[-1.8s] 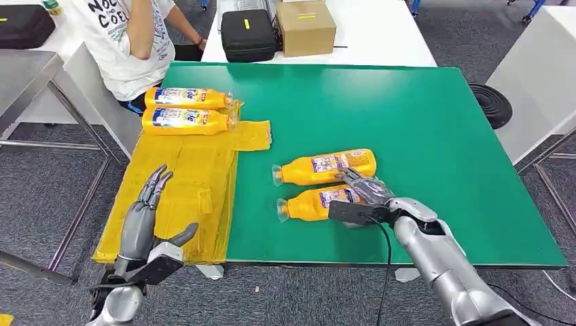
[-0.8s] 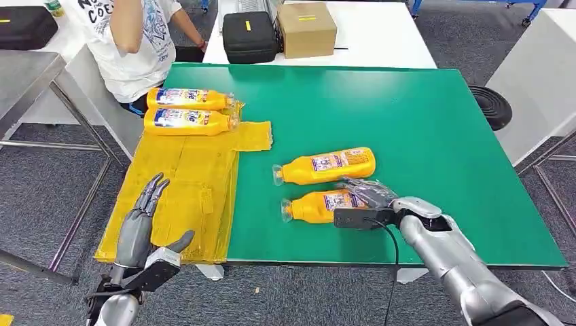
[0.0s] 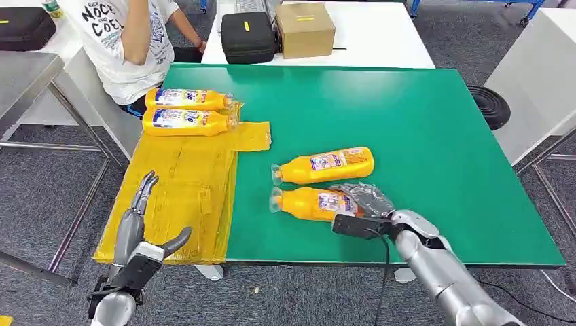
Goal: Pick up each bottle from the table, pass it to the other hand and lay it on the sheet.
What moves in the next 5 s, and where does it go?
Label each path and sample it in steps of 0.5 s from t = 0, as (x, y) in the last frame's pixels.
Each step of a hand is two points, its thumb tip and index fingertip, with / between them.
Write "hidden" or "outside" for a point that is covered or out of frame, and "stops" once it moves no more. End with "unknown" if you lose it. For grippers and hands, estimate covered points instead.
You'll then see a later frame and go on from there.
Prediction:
orange detergent bottle: (323, 204) (293, 180) (259, 195) (238, 205) (226, 211) (222, 215) (223, 218) (197, 187) (164, 147) (155, 150) (129, 183)
left robot hand: (190, 228)/(157, 176) (194, 218)/(162, 167) (219, 221)/(201, 165) (228, 222)/(219, 165) (227, 220)/(223, 166) (229, 223)/(229, 176) (233, 229)/(236, 192) (213, 199)/(200, 165) (188, 161)/(154, 127) (180, 170)/(171, 131) (166, 206)/(173, 177)
right robot hand: (340, 223)/(329, 188) (304, 208)/(310, 164) (272, 222)/(276, 179) (252, 233)/(255, 190) (239, 241)/(241, 197) (232, 248)/(232, 197) (229, 254)/(226, 192) (246, 242)/(238, 185) (267, 225)/(255, 177) (311, 209)/(311, 157) (333, 215)/(360, 156)
human hand on the left: outside (200, 27)/(205, 40) (211, 25)/(217, 35) (216, 24)/(221, 33) stops

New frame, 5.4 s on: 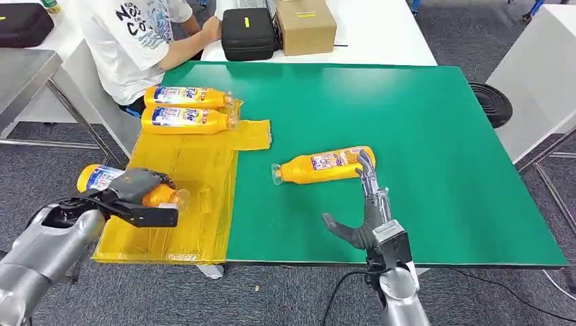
orange detergent bottle: (131, 187) (151, 181) (156, 184) (157, 187) (159, 190) (161, 194) (162, 194) (163, 195) (162, 196) (160, 196) (171, 169)
left robot hand: (163, 209)/(173, 182) (178, 200)/(191, 175) (183, 206)/(197, 181) (184, 212)/(199, 186) (186, 219)/(206, 187) (186, 227)/(217, 187) (187, 227)/(220, 186) (196, 221)/(222, 181) (212, 213)/(228, 171) (232, 206)/(237, 150) (232, 209)/(233, 153)
right robot hand: (324, 215)/(359, 155) (324, 217)/(359, 158) (323, 220)/(358, 161) (322, 222)/(356, 164) (320, 223)/(354, 166) (320, 224)/(354, 167) (321, 227)/(355, 170) (324, 231)/(359, 175) (334, 213)/(364, 161) (353, 164)/(370, 124) (351, 169)/(355, 127)
human hand on the left: (216, 23)/(221, 32) (215, 23)/(220, 32) (215, 23)/(220, 32) (215, 24)/(221, 33) (216, 24)/(221, 33) (216, 24)/(221, 33) (216, 24)/(221, 33) (216, 24)/(221, 33) (194, 53)/(197, 63) (140, 127)/(136, 140) (142, 135)/(138, 151)

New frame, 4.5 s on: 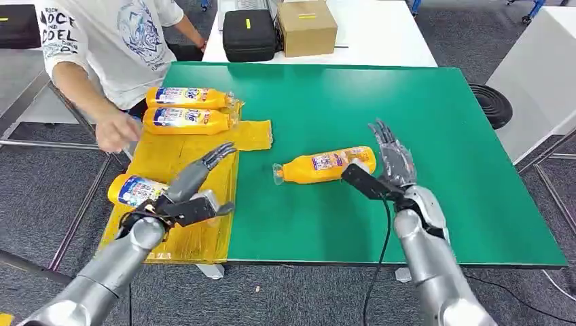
orange detergent bottle: (160, 196) (171, 169) (180, 146) stops
orange detergent bottle: (327, 166) (327, 166) (327, 166) (328, 165) (329, 164) (330, 169) (330, 179) (329, 184) (328, 189) (329, 191) (333, 191)
left robot hand: (232, 206)/(237, 150) (232, 209)/(233, 153) (233, 212)/(231, 156) (238, 213)/(236, 158) (240, 213)/(238, 159) (240, 214)/(238, 160) (239, 215)/(236, 161) (236, 216)/(233, 162) (233, 217)/(230, 163) (231, 217)/(226, 164) (230, 218)/(225, 166)
right robot hand: (353, 164)/(370, 124) (351, 169)/(355, 127) (351, 176)/(346, 131) (362, 186)/(359, 141) (369, 192)/(367, 146) (361, 183)/(357, 136) (348, 177)/(343, 128) (337, 186)/(331, 139) (325, 196)/(319, 149) (330, 202)/(326, 157) (342, 207)/(334, 164)
human hand on the left: (140, 127)/(136, 140) (142, 135)/(138, 151) (144, 140)/(139, 158) (142, 131)/(134, 147) (178, 114)/(177, 127) (276, 145)/(274, 159) (274, 145)/(276, 161) (232, 91)/(236, 105) (190, 37)/(197, 49) (165, 20)/(173, 33) (169, 30)/(176, 41)

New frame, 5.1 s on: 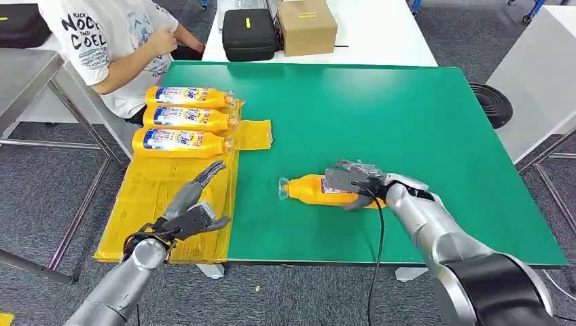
orange detergent bottle: (334, 191) (336, 191) (324, 170) (299, 167) (271, 184) (253, 189) (242, 191) (232, 199) (230, 201) (225, 201) (220, 202)
left robot hand: (229, 218)/(225, 166) (229, 218)/(225, 165) (223, 216)/(210, 163) (216, 206)/(195, 158) (226, 203)/(208, 157) (237, 208)/(222, 160) (243, 213)/(235, 161) (244, 215)/(242, 157) (246, 214)/(245, 157) (240, 214)/(239, 157) (230, 213)/(232, 162)
right robot hand: (345, 208)/(336, 165) (345, 206)/(347, 169) (333, 193)/(337, 156) (312, 192)/(317, 155) (283, 212)/(286, 172) (263, 218)/(269, 177) (250, 220)/(260, 179) (238, 229)/(248, 187) (234, 230)/(245, 188) (232, 230)/(242, 188) (230, 233)/(238, 188)
human hand on the left: (171, 32)/(177, 42) (200, 33)/(210, 39) (204, 46)/(216, 51) stops

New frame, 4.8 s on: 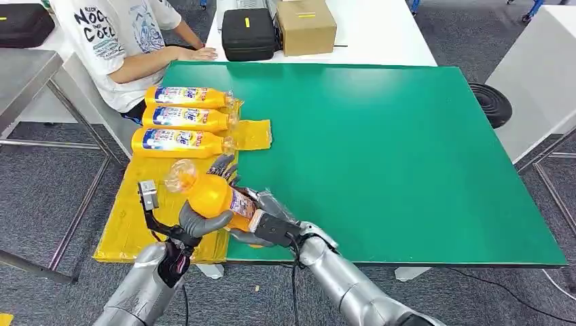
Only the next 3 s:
orange detergent bottle: (220, 202) (219, 201) (219, 200) (218, 198) (206, 192) (186, 169) (167, 165)
left robot hand: (231, 213)/(232, 157) (229, 212)/(231, 170) (228, 211)/(230, 178) (230, 209)/(229, 177) (225, 201)/(220, 171) (201, 186)/(203, 152) (179, 188)/(194, 155)
right robot hand: (230, 231)/(239, 188) (230, 235)/(237, 187) (230, 238)/(234, 183) (239, 234)/(237, 183) (261, 222)/(252, 186) (285, 218)/(277, 180) (306, 217)/(299, 177)

